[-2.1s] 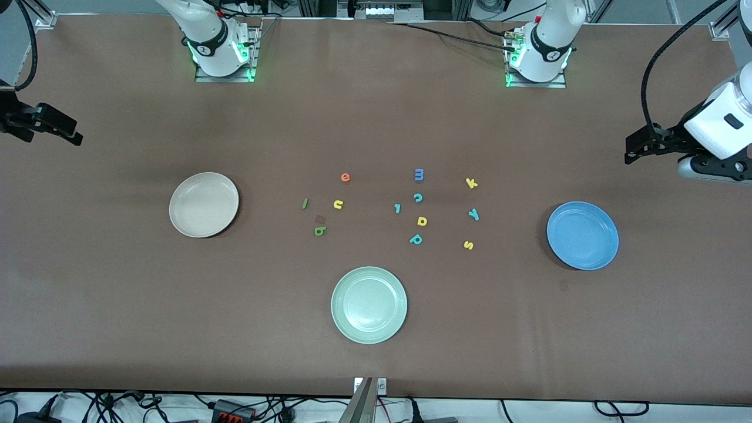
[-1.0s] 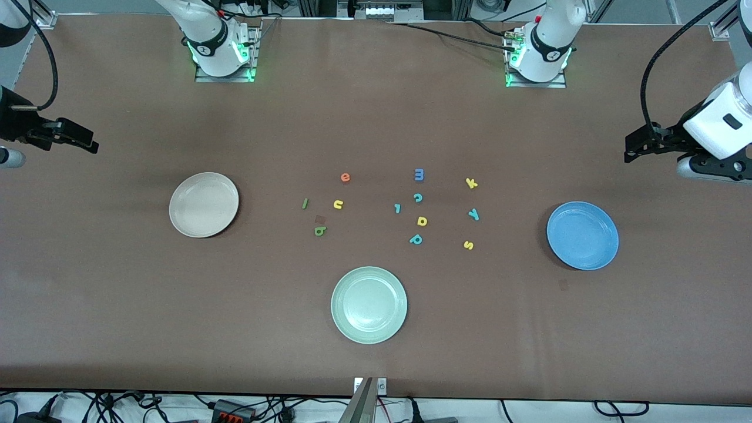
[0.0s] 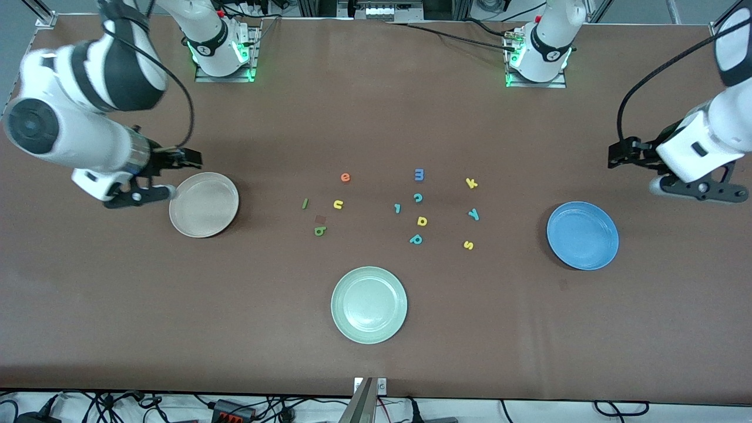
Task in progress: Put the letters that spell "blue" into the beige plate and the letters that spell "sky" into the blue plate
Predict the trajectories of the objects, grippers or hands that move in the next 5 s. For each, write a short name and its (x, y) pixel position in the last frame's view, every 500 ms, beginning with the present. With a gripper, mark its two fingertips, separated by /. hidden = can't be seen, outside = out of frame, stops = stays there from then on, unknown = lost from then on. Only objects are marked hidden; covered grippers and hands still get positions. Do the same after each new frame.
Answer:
robot's left gripper: (610, 164)/(656, 171) (550, 210)/(587, 216) (479, 228)/(512, 233) (460, 239)/(490, 245) (459, 240)/(484, 245) (463, 242)/(478, 246) (471, 247)/(480, 249) (536, 243)/(546, 244) (571, 237)/(585, 239) (533, 229)/(565, 234) (479, 212)/(510, 213)
robot's right gripper: (160, 171)/(197, 165) (246, 182)/(279, 180) (271, 191)/(298, 193) (287, 195)/(311, 199) (291, 199)/(310, 202) (295, 199)/(312, 202) (303, 202)/(306, 202) (277, 204)/(280, 205) (207, 195)/(210, 195) (198, 194)/(205, 195) (220, 215)/(250, 218)

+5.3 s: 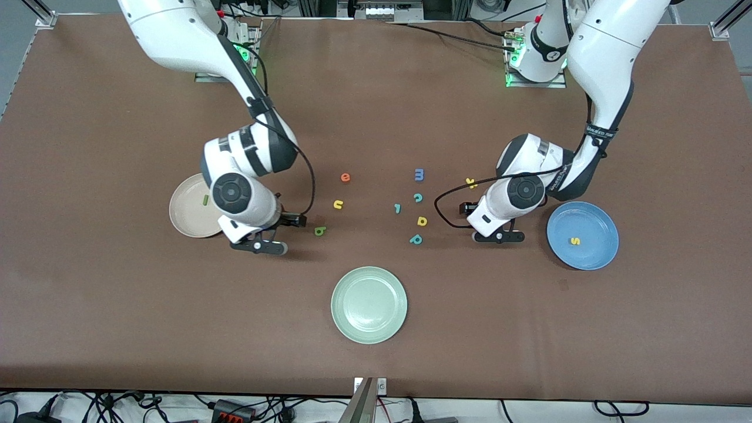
green letter b: (320, 230) (320, 230) hidden hidden hidden hidden hidden hidden hidden (222, 195) (222, 195)
robot's left gripper: (468, 212)/(495, 211) (457, 213)/(482, 212) (467, 213)/(476, 213) (482, 217)/(490, 216) (555, 220)/(564, 219) (569, 213)/(587, 212) (527, 195)/(557, 196) (475, 185)/(502, 184) (461, 185)/(485, 183) (467, 184)/(475, 183) (490, 193)/(498, 192)
robot's right gripper: (263, 218)/(295, 222) (297, 224)/(328, 225) (305, 227)/(334, 228) (308, 228)/(330, 228) (313, 229)/(325, 229) (305, 230)/(316, 230) (240, 219)/(252, 219) (209, 189)/(221, 189) (206, 195)/(226, 196) (255, 202)/(287, 201) (315, 199)/(344, 207)

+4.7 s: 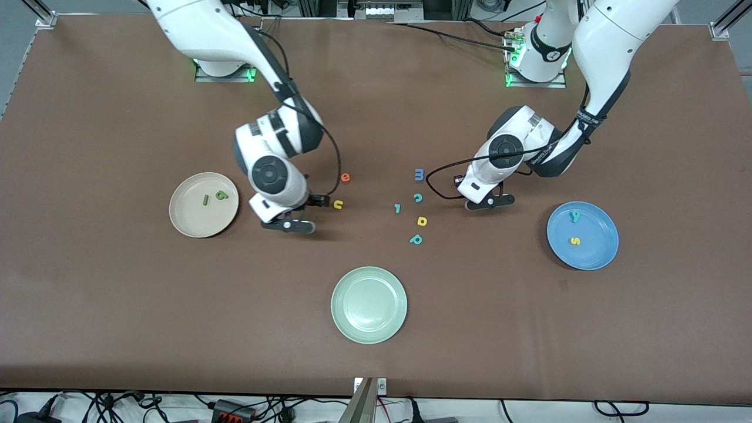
yellow letter u: (338, 204) hidden hidden hidden hidden hidden hidden hidden hidden hidden (196, 202)
robot's left gripper: (468, 184)/(476, 183) (527, 206)/(536, 206) (567, 223)/(581, 223) (566, 233)/(601, 235) (578, 229)/(617, 232) (585, 204)/(628, 206) (618, 179)/(662, 184) (636, 160)/(684, 165) (626, 155)/(672, 161) (625, 149)/(674, 155) (617, 145)/(665, 152)
robot's right gripper: (288, 198)/(319, 202) (323, 200)/(349, 207) (328, 201)/(345, 206) (330, 202)/(343, 206) (332, 204)/(340, 206) (274, 219)/(283, 221) (197, 212)/(205, 212) (191, 196)/(199, 196) (182, 202)/(209, 201) (255, 207)/(286, 205) (312, 188)/(342, 190)

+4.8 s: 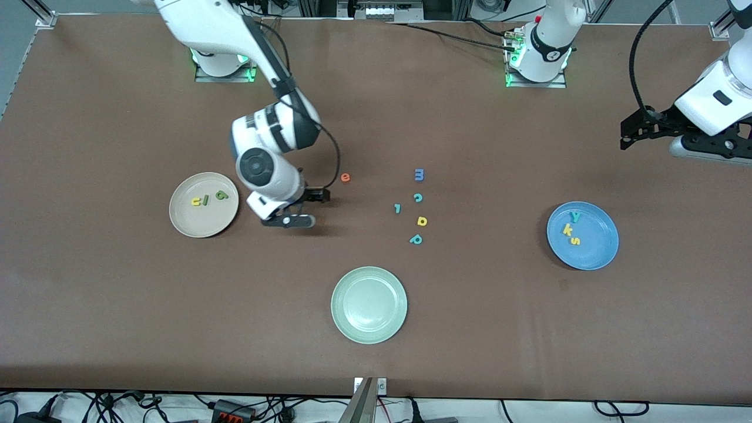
orange letter e: (345, 177) hidden hidden hidden hidden hidden hidden hidden hidden (211, 193) (211, 193)
robot's right gripper: (293, 197)/(323, 198) (321, 181)/(350, 185) (334, 174)/(357, 179) (340, 176)/(352, 178) (339, 181)/(347, 183) (267, 209)/(276, 211) (199, 200)/(209, 200) (190, 192)/(213, 192) (145, 200)/(180, 201) (105, 207)/(146, 208) (52, 197)/(98, 198)

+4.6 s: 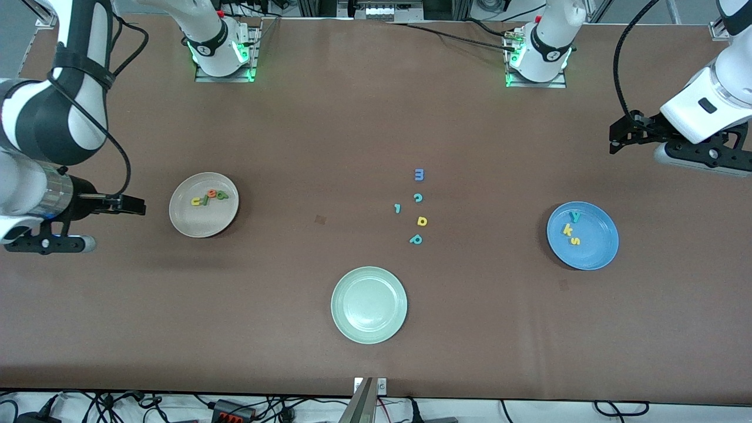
robot's right gripper: (99, 208)/(141, 209) (46, 194)/(92, 194) (34, 182)/(81, 184) (35, 174)/(81, 176) (45, 151)/(90, 153) (43, 147)/(89, 149) (41, 148)/(87, 150) (52, 152)/(98, 153) (48, 152)/(95, 153) (48, 155)/(95, 156) (48, 159)/(95, 160)

